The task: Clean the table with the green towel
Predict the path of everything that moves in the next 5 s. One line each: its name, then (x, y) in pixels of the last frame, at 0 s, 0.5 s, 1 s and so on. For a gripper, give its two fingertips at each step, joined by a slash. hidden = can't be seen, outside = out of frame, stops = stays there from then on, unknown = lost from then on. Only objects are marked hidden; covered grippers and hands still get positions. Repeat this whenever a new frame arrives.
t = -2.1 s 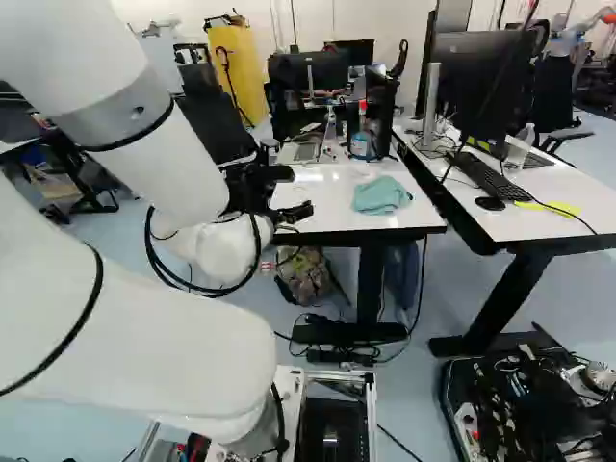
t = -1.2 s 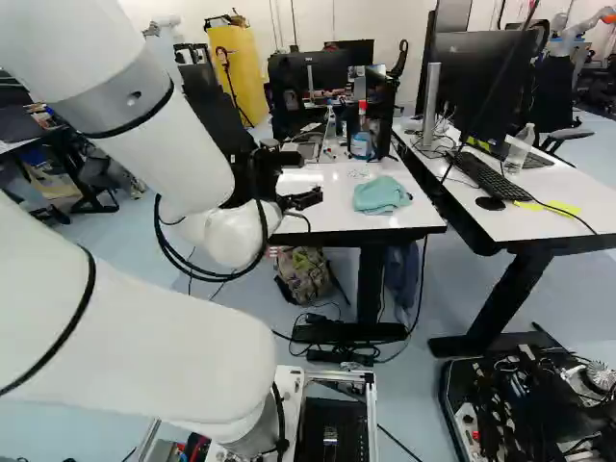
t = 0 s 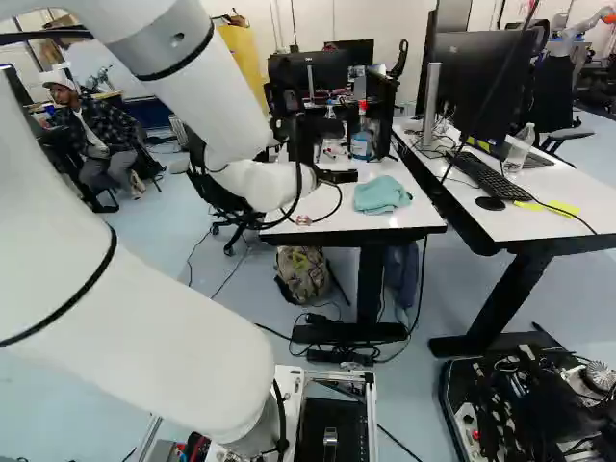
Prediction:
green towel: (381, 195) (381, 195) (381, 195) (381, 195) (381, 195) (381, 195) (381, 195) (380, 194) (377, 190) (374, 187) (362, 180)
robot's right gripper: (313, 178)/(354, 182) (328, 177)/(368, 184) (339, 178)/(378, 188) (345, 180)/(382, 192) (348, 182)/(383, 197) (358, 186)/(393, 201) (368, 191)/(401, 206) (377, 197)/(393, 205) (383, 199)/(387, 201) (379, 189)/(384, 191) (366, 179)/(371, 181)

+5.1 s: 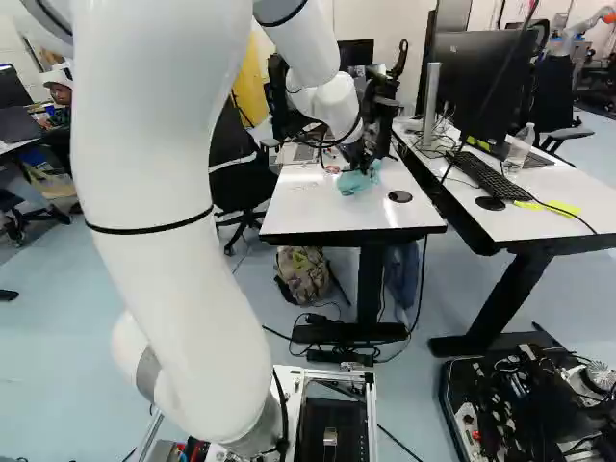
green towel: (359, 178) (344, 179) (330, 178) (317, 176) (312, 182) (314, 190) (313, 191) (311, 193) (308, 192) (302, 188) (297, 184)
robot's right gripper: (363, 179)/(368, 181) (348, 180)/(353, 181) (335, 179)/(340, 181) (321, 178)/(326, 179) (315, 183)/(320, 184) (316, 191)/(321, 193) (316, 194)/(320, 196) (313, 200)/(318, 201) (311, 199)/(316, 201) (305, 193)/(309, 194) (297, 189)/(302, 190)

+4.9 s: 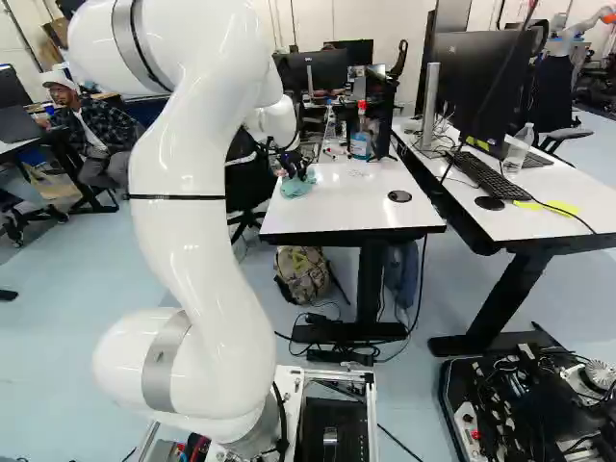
green towel: (297, 184) (294, 187) (297, 188) (308, 186) (310, 181) (304, 178) (293, 180) (293, 185) (296, 190) stops
robot's right gripper: (299, 189)/(304, 190) (294, 193)/(298, 194) (301, 195)/(306, 196) (313, 192)/(317, 193) (314, 186)/(318, 188) (306, 184)/(310, 185) (295, 186)/(299, 187) (294, 192)/(298, 193) (300, 197)/(304, 198) (305, 198)/(310, 199) (300, 193)/(305, 195)

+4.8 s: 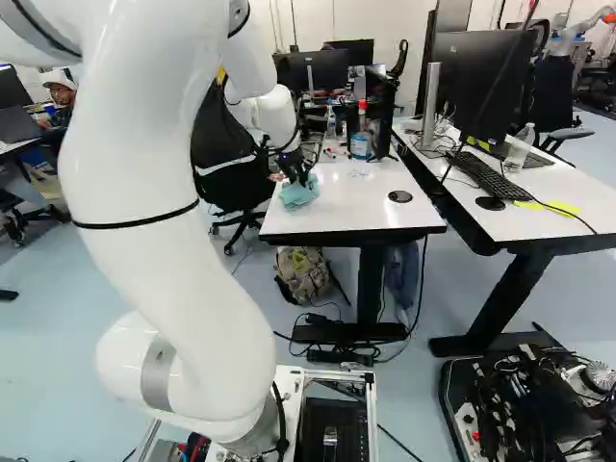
green towel: (299, 192) (297, 191) (298, 190) (304, 187) (311, 185) (316, 184) (316, 185) (316, 184) (310, 178) (298, 178) (291, 181)
robot's right gripper: (302, 194)/(307, 195) (299, 194)/(304, 195) (299, 194)/(304, 195) (307, 189)/(312, 190) (315, 184)/(320, 185) (319, 187)/(323, 188) (319, 189)/(324, 190) (318, 188)/(323, 189) (312, 183)/(316, 184) (301, 182)/(306, 183) (294, 186)/(299, 187)

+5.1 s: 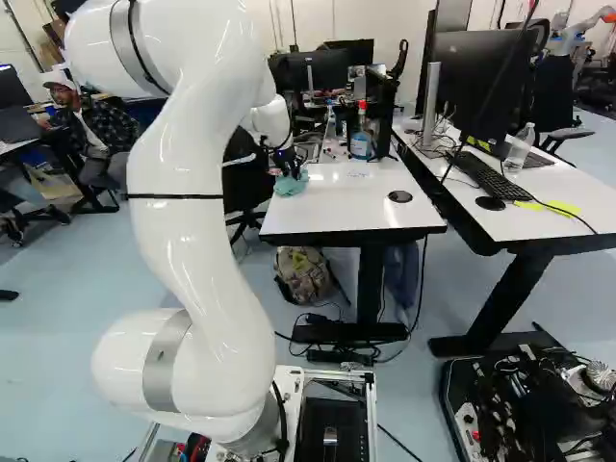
green towel: (291, 182) (298, 186) (309, 187) (319, 189) (322, 190) (325, 190) (331, 185) (338, 177) (345, 174) (350, 171) (351, 176)
robot's right gripper: (294, 187)/(298, 188) (301, 191)/(305, 192) (313, 191)/(317, 193) (322, 192)/(327, 193) (326, 197)/(331, 198) (329, 196)/(334, 198) (333, 186)/(337, 188) (341, 180)/(345, 181) (348, 174)/(353, 176) (353, 173)/(358, 175) (354, 181)/(358, 182)

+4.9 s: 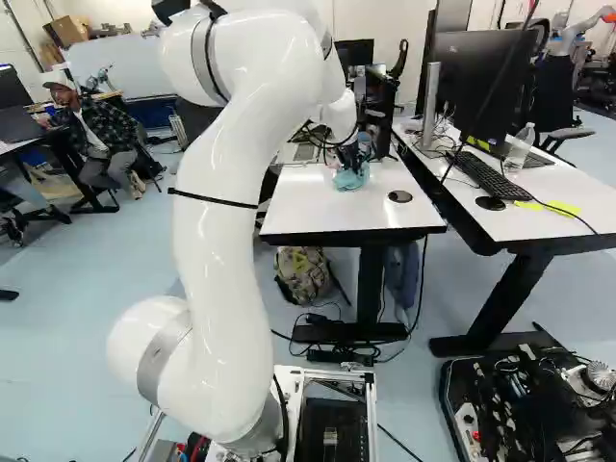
robot's right gripper: (354, 180)/(358, 181) (354, 184)/(358, 186) (353, 184)/(358, 186) (353, 179)/(357, 181) (360, 179)/(364, 181) (366, 183)/(370, 185) (359, 186)/(363, 188) (348, 183)/(352, 184) (348, 177)/(352, 179) (358, 177)/(362, 178) (362, 182)/(367, 183)

